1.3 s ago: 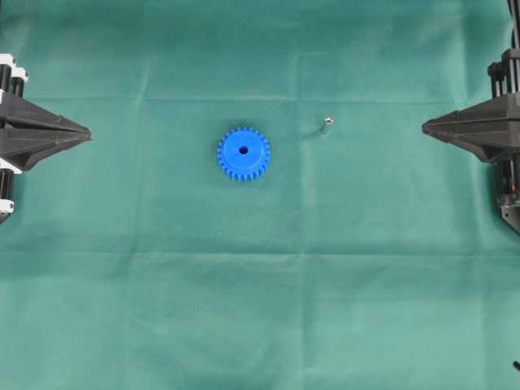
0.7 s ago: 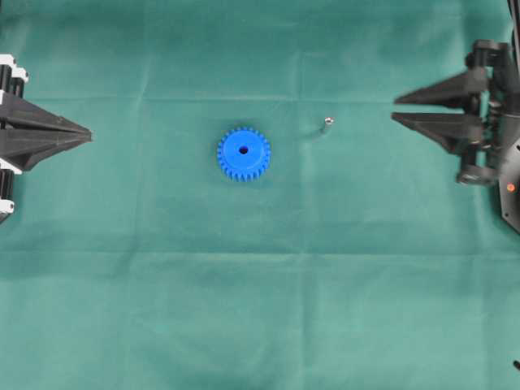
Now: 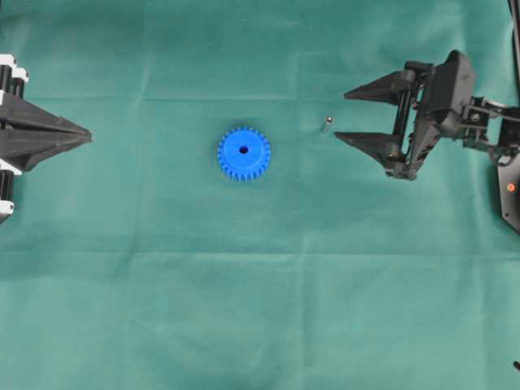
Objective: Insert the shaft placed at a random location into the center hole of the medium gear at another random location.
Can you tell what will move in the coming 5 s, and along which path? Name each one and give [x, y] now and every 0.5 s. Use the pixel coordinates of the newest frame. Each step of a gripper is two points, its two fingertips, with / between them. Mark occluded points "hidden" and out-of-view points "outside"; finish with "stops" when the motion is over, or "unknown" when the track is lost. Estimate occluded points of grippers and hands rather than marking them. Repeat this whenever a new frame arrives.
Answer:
small metal shaft: [327, 125] [327, 125] [327, 125] [326, 116] [319, 109] [306, 113] [271, 124] [245, 132] [243, 139] [243, 145] [244, 149]
robot's right gripper: [332, 137]/[342, 92] [319, 136]/[330, 95] [322, 122]/[324, 115] [320, 118]/[322, 111] [321, 102]/[323, 94] [317, 103]/[319, 95] [260, 122]/[261, 114] [232, 130]/[233, 123] [232, 134]/[233, 126] [235, 144]/[236, 137] [235, 148]/[236, 141]

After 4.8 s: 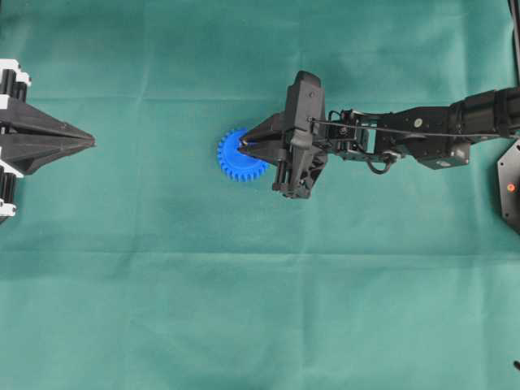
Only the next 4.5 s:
robot's right gripper: [235, 147]/[236, 139] [235, 149]/[236, 142] [233, 159]/[238, 132] [232, 168]/[238, 126] [227, 157]/[235, 111] [232, 156]/[239, 109] [291, 153]/[297, 105] [343, 156]/[348, 106] [352, 156]/[356, 106] unknown

